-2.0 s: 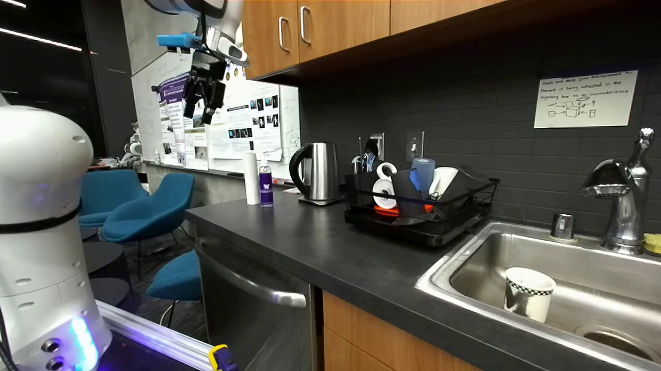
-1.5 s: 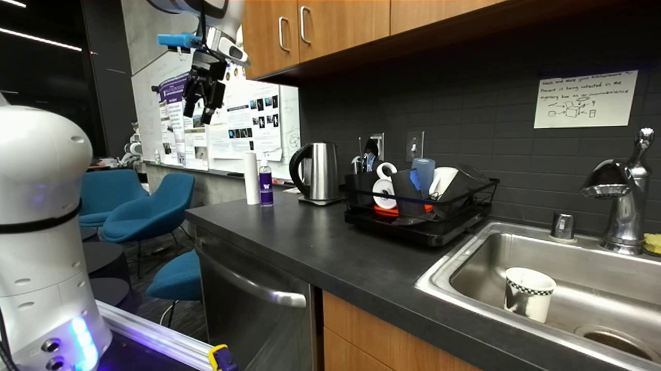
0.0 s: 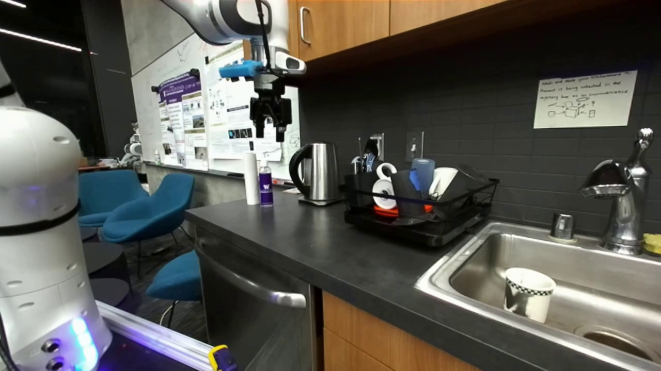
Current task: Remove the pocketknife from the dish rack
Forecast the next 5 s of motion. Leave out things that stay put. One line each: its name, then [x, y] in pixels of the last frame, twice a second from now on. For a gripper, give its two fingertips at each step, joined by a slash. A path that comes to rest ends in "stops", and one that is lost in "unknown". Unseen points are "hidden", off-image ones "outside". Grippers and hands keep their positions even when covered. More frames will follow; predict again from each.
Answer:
gripper: [280, 142]/[261, 138] [312, 145]/[292, 145] [324, 144]/[303, 145] [324, 144]/[303, 145] [325, 145]/[305, 146] [335, 155]/[314, 156] [351, 160]/[328, 163] [355, 162]/[331, 166] [357, 164]/[334, 168] [360, 166]/[337, 170] [363, 166]/[340, 171]

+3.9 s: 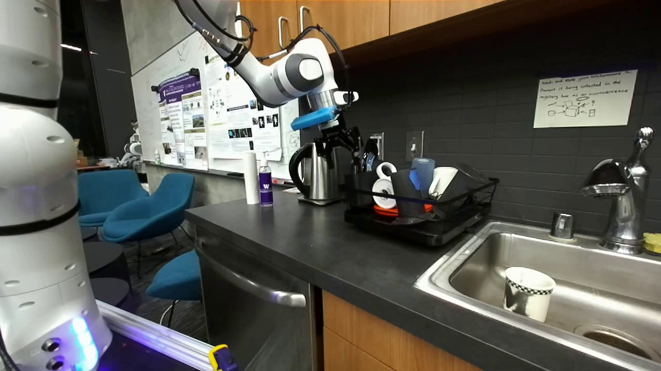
metal pocketknife: [359, 182] [359, 182] [359, 182] [359, 182] [361, 181] [357, 171] [351, 156] [345, 140] [337, 125] [312, 139] [287, 153]
gripper: [357, 164]/[334, 168] [360, 165]/[336, 169] [363, 166]/[340, 171] [363, 170]/[349, 172] [367, 168]/[362, 168] [364, 158]/[359, 159] [356, 144]/[351, 145] [350, 130]/[345, 130] [342, 113]/[337, 114] [322, 114]/[317, 114] [296, 141]/[291, 140]

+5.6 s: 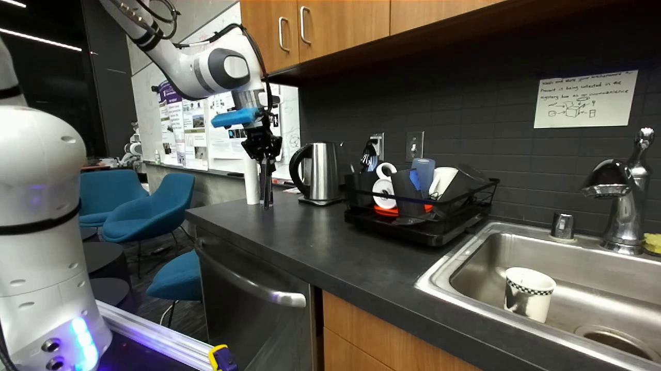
metal pocketknife: [265, 183] [257, 192] [250, 195] [247, 198] [247, 199] [250, 206] [252, 213] stops
gripper: [272, 172]/[267, 172] [261, 180]/[257, 181] [253, 181]/[249, 183] [250, 185]/[245, 187] [251, 184]/[247, 187] [256, 185]/[241, 191] [258, 185]/[240, 192] [252, 192]/[233, 196] [246, 188]/[225, 188] [245, 172]/[222, 172] [252, 161]/[229, 159]

